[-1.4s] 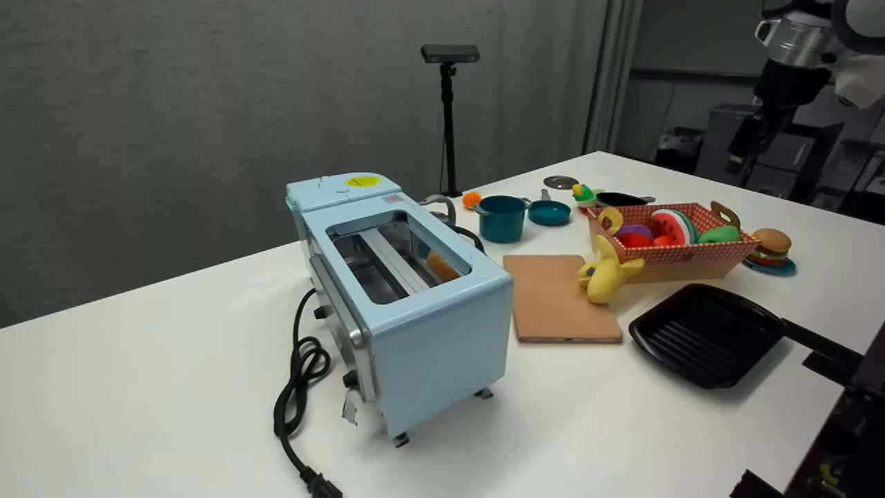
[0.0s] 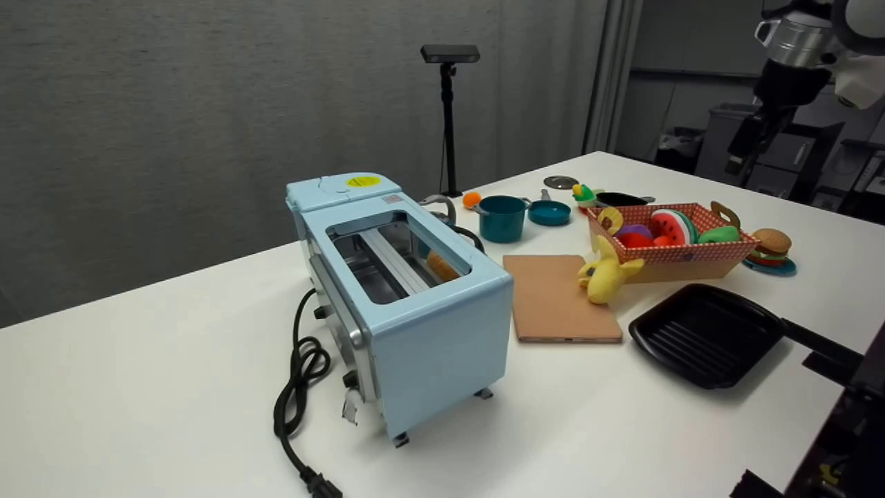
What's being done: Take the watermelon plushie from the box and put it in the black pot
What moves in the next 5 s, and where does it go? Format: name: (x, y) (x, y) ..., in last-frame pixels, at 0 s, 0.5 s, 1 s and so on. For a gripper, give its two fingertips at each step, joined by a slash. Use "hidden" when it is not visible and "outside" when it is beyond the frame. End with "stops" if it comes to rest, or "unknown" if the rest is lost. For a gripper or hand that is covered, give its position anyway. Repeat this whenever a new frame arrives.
watermelon slice plushie: (673, 230) (673, 230) (673, 230) (673, 230) (673, 230) (673, 230) (673, 231) (677, 225) (685, 203) (683, 171) (667, 152)
gripper: (758, 151)/(733, 172) (758, 151)/(733, 172) (753, 160)/(729, 181) (737, 167)/(713, 187) (715, 174)/(692, 194) (690, 195)/(669, 215) (672, 218)/(655, 236) (666, 217)/(659, 223) (675, 195)/(672, 197) (676, 159)/(671, 161) (665, 135)/(660, 136)

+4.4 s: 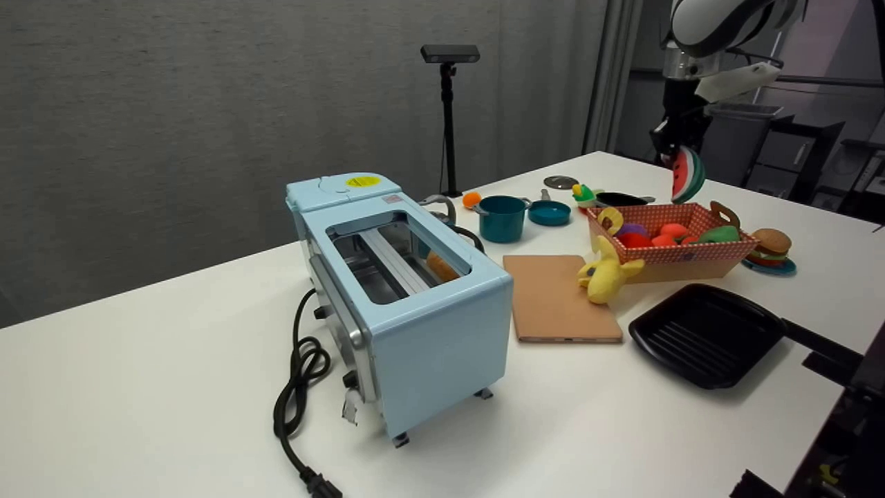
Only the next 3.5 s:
watermelon slice plushie: (686, 174) (670, 156) (656, 142) (649, 156) (631, 175) (620, 186) (615, 188) (609, 190)
gripper: (677, 167)/(673, 168) (668, 137)/(663, 138) (653, 135)/(649, 137) (647, 151)/(643, 152) (655, 165)/(637, 171) (663, 167)/(634, 178) (670, 166)/(642, 178) (670, 166)/(641, 178)

